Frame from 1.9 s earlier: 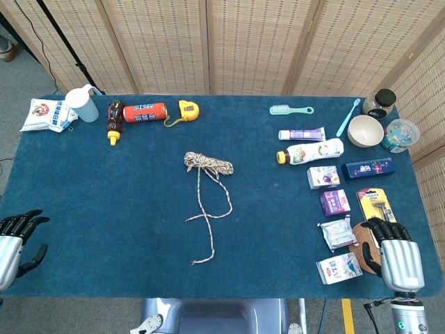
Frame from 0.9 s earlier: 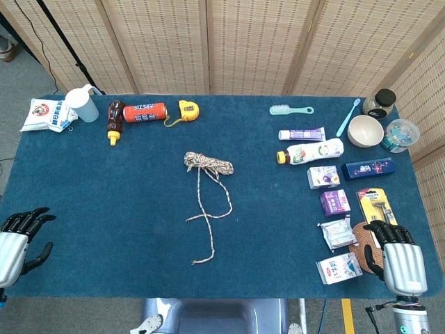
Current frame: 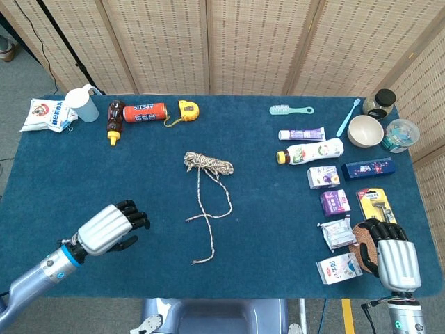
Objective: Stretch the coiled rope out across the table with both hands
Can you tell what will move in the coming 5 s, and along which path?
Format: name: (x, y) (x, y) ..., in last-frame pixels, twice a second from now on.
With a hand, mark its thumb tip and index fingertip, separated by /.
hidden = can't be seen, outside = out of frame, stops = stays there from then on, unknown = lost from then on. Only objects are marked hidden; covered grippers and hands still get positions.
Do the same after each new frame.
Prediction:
left robot hand: (136, 237)/(148, 228) (189, 237)/(197, 223) (205, 237)/(218, 221) (218, 239)/(232, 222) (222, 241)/(235, 225) (222, 241)/(235, 224) (222, 241)/(236, 224) (221, 240)/(235, 223) (217, 235)/(231, 218) (212, 231)/(223, 214) (201, 222)/(212, 205)
right robot hand: (363, 244)/(358, 225) (364, 243)/(360, 225) (367, 243)/(364, 225) (370, 243)/(367, 225) (373, 244)/(370, 226) (375, 245)/(372, 227) (377, 246)/(374, 228) (378, 246)/(375, 228) (377, 245)/(374, 227) (376, 244)/(372, 226) (374, 242)/(370, 224)

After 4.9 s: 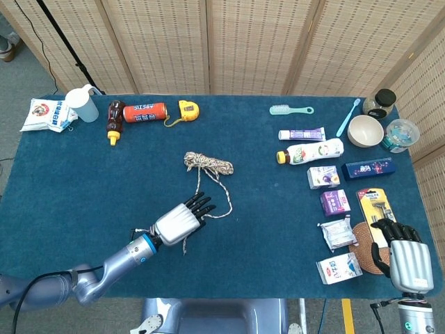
coiled speckled rope: (206, 186) (202, 186) (198, 183) (195, 181) (193, 180) (193, 178) stops
left robot hand: (204, 223)/(216, 207) (186, 214)/(195, 198) (164, 207)/(173, 190) (144, 197)/(152, 180) (138, 190)/(146, 173) (138, 181)/(146, 164) (139, 173)/(146, 156) (139, 167)/(145, 151) (137, 165)/(143, 149) (136, 164)/(142, 148) (133, 163)/(139, 147)
right robot hand: (374, 243)/(370, 225) (372, 241)/(368, 223) (370, 239)/(366, 221) (354, 229)/(348, 211) (297, 218)/(287, 203) (262, 214)/(250, 200) (239, 212)/(225, 199) (232, 208)/(220, 193) (222, 198)/(216, 180) (220, 201)/(214, 183) (222, 202)/(216, 185)

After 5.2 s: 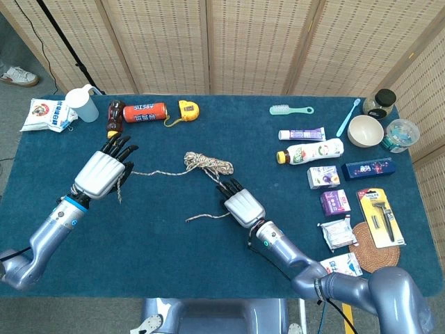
coiled speckled rope: (192, 176) (192, 176) (192, 176) (192, 177) (193, 177) (192, 177) (191, 177) (191, 179) (195, 183) (198, 188) (199, 189)
left robot hand: (132, 163)/(138, 147) (131, 163)/(138, 146) (130, 163)/(137, 146) (128, 163)/(135, 147) (124, 165)/(131, 150) (97, 177)/(102, 164) (60, 182)/(64, 170) (39, 191)/(40, 173) (57, 217)/(54, 172) (69, 240)/(63, 193) (64, 251)/(57, 201)
right robot hand: (222, 202)/(217, 186) (222, 204)/(216, 189) (223, 204)/(218, 191) (226, 203)/(221, 192) (232, 202)/(227, 191) (256, 191)/(254, 179) (284, 182)/(282, 170) (305, 183)/(302, 165) (312, 203)/(302, 169) (332, 209)/(327, 174) (347, 214)/(344, 181)

